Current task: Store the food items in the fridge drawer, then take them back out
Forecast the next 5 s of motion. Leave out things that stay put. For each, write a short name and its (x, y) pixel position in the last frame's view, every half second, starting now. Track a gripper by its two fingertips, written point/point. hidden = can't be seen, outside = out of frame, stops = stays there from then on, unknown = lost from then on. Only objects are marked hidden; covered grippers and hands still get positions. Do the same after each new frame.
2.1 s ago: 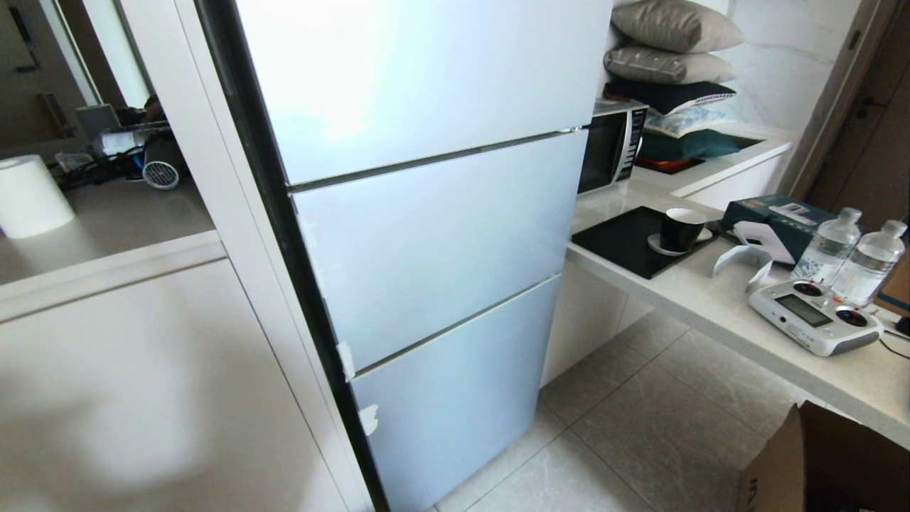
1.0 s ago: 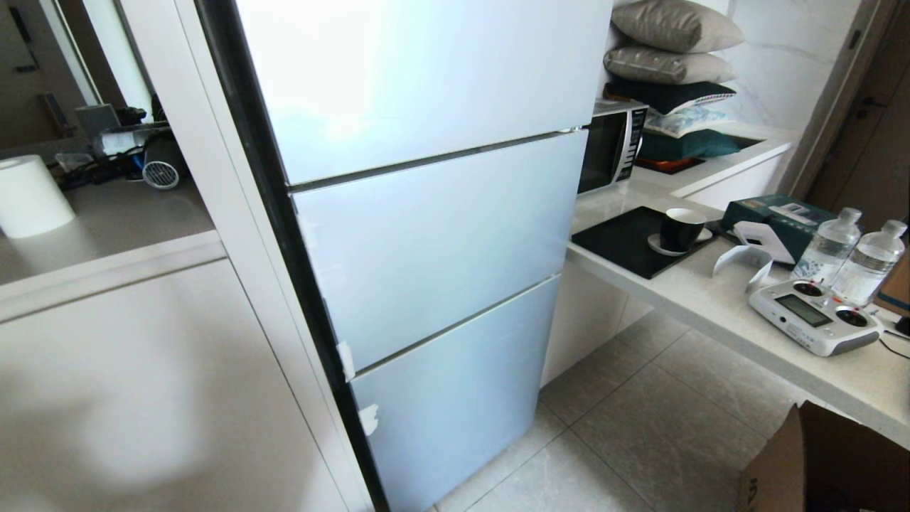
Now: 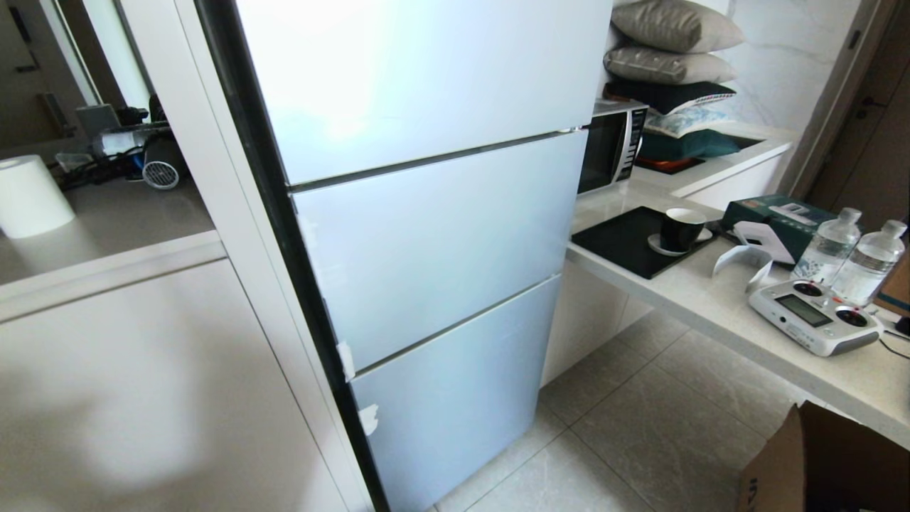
robot's left gripper: outside outside (186, 240)/(188, 239) (233, 230)/(234, 228) (273, 225)/(274, 223) (296, 225)/(298, 223) (305, 238)/(307, 236) (312, 245)/(313, 243) (296, 245)/(297, 244) (278, 233)/(279, 232) (293, 227)/(294, 225)

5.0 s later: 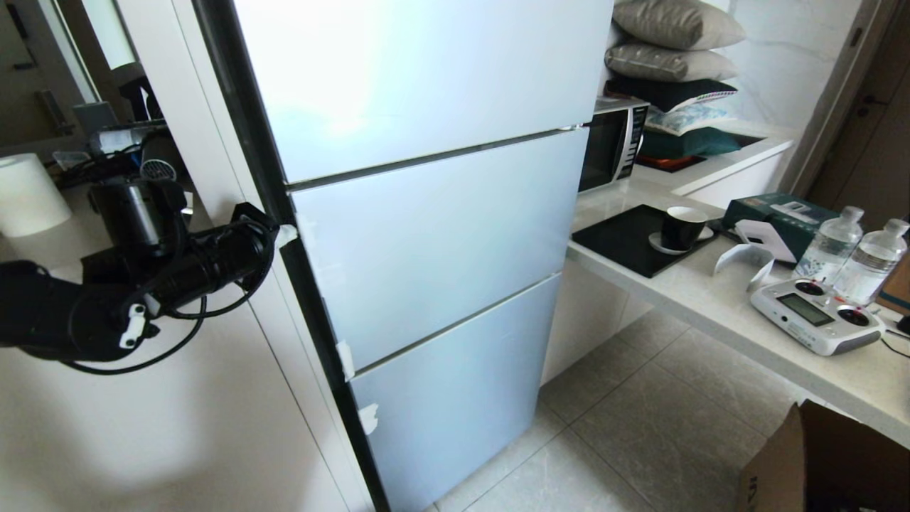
silver fridge door: (441, 242) (442, 243) (445, 247) (448, 252) (454, 259) (478, 278) (574, 304) (696, 303) (724, 276) stops
robot's left gripper: (293, 227)/(294, 225) (309, 235)/(310, 233) (325, 247)/(326, 246) (323, 267)/(324, 265) (336, 278)/(337, 276) (367, 305)/(368, 304) (344, 309)/(345, 307) (23, 341)/(25, 341) outside outside outside

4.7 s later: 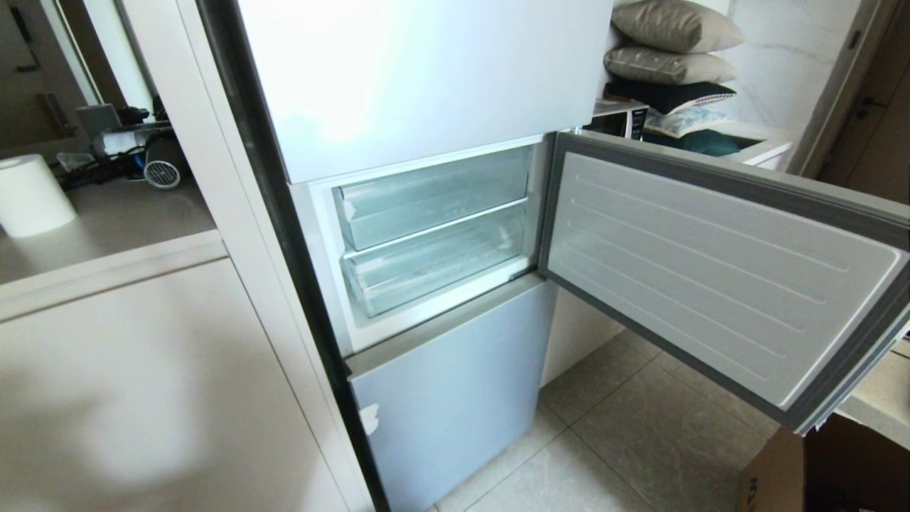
silver fridge door: (727, 269) (725, 272) (725, 273) (727, 274) (751, 281) (804, 299) (885, 330) (896, 343) (901, 348) stops
clear plastic fridge drawer: (435, 259) (435, 259) (435, 259) (437, 259) (459, 257) (516, 259) (628, 270) (702, 285) (737, 292) stops
robot's right gripper: outside outside outside outside outside outside outside outside outside outside (749, 412)/(784, 405)

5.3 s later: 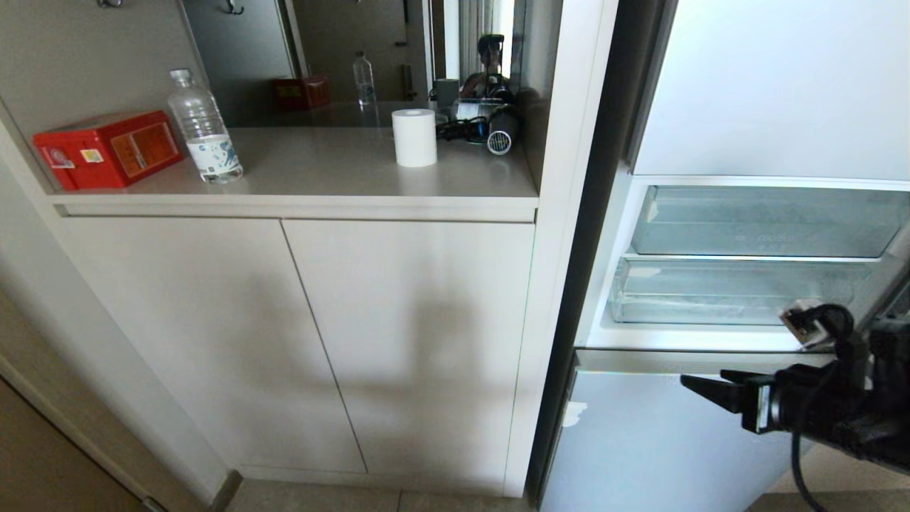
robot's right gripper: (685, 376)/(724, 371) (640, 319)/(686, 313) (622, 308)/(671, 303) (623, 294)/(675, 291) (622, 290)/(674, 287) (622, 286)/(673, 284) (615, 281)/(666, 278) (614, 279)/(665, 278) (621, 283)/(644, 282) (628, 285)/(629, 285) (636, 298)/(637, 298)

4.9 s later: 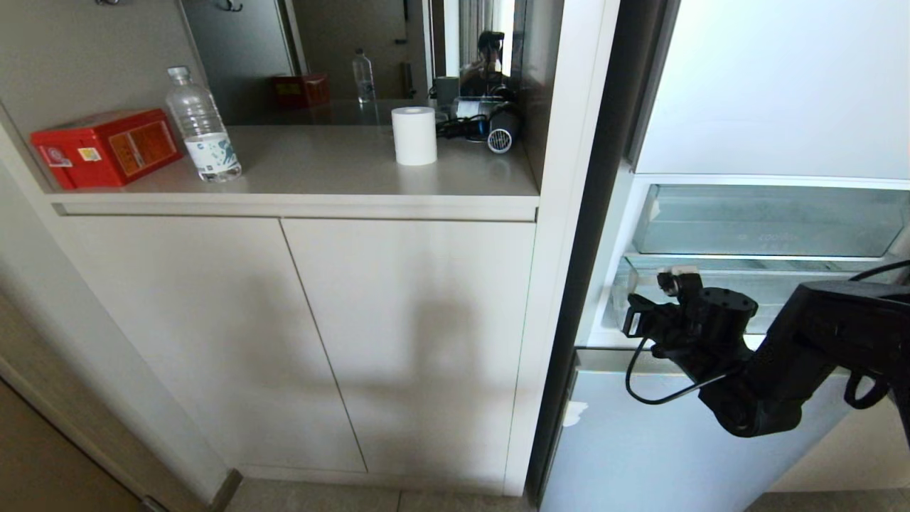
clear plastic fridge drawer: (744, 294) (757, 304) (764, 310) (764, 310) (764, 310) (765, 312) (769, 319) (774, 327) (777, 332) (780, 337) (782, 341)
robot's right gripper: (635, 296)/(636, 296) (652, 330)/(653, 330) (673, 365)/(686, 364) (697, 322)/(744, 324) (735, 273)/(798, 279) (734, 280)/(795, 282) (729, 295)/(786, 300) (764, 304)/(829, 312) (790, 315)/(861, 324) (781, 320)/(847, 330) (794, 321)/(864, 332)

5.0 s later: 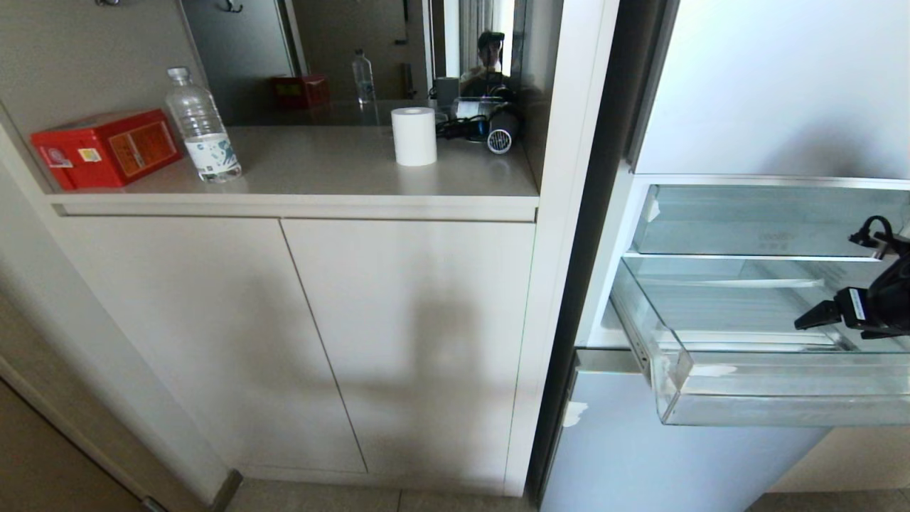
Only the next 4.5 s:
silver fridge door: (901, 348) (901, 348) (901, 348) (901, 348) (901, 348) (901, 348) (901, 348) (901, 348) (901, 348) (880, 319)
clear plastic fridge drawer: (782, 341) (784, 345) (787, 348) (788, 350) (788, 350) (788, 350) (788, 350) (788, 350) (788, 350) (719, 330)
robot's right gripper: (794, 321)/(864, 332) (795, 343)/(866, 355) (801, 337)/(871, 349) (798, 299)/(858, 312) (864, 331)/outside outside outside outside outside outside

